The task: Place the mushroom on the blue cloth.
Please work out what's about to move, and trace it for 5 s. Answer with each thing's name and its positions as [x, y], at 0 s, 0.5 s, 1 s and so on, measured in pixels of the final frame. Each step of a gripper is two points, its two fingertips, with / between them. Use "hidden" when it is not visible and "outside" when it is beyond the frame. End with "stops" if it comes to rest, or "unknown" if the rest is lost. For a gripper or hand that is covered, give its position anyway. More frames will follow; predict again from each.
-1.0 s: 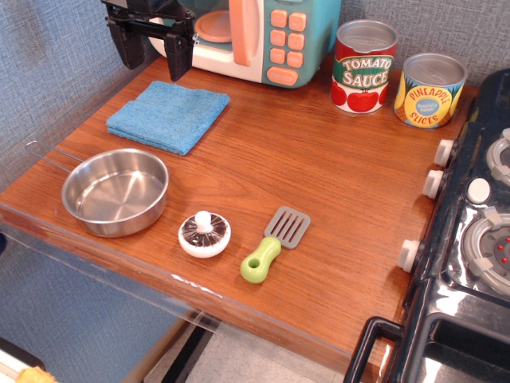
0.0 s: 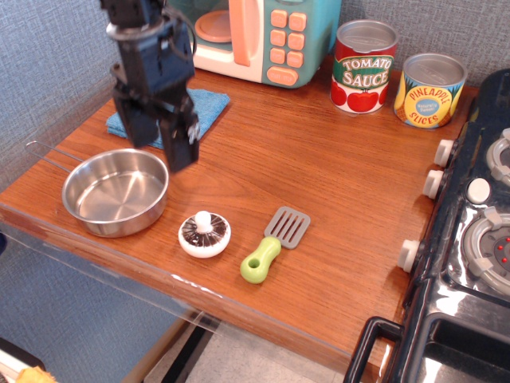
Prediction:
white toy mushroom: [204, 235] [204, 235] [204, 235] [204, 235] [203, 235] [197, 243] [197, 243] [197, 243] [197, 243] [197, 233] [216, 211]
black robot gripper: [143, 144]/[182, 168] [131, 207]/[166, 249] [162, 210]/[200, 250] [193, 210]/[229, 244] [204, 222]/[221, 235] [206, 218]/[216, 226] [198, 196]/[214, 207] [171, 205]/[206, 236] [167, 210]/[202, 243] [186, 222]/[203, 238] [206, 202]/[223, 213]

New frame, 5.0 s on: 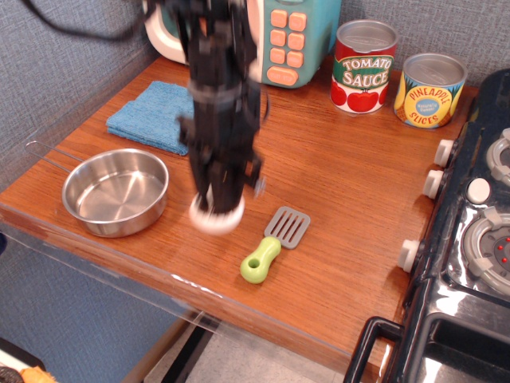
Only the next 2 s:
white toy mushroom: [216, 211] [227, 104] [186, 108] [182, 111] [177, 114]
black robot gripper: [206, 202]/[223, 213] [215, 101]/[232, 103] [176, 105]/[194, 107] [165, 95]/[195, 103] [155, 85]/[197, 98]

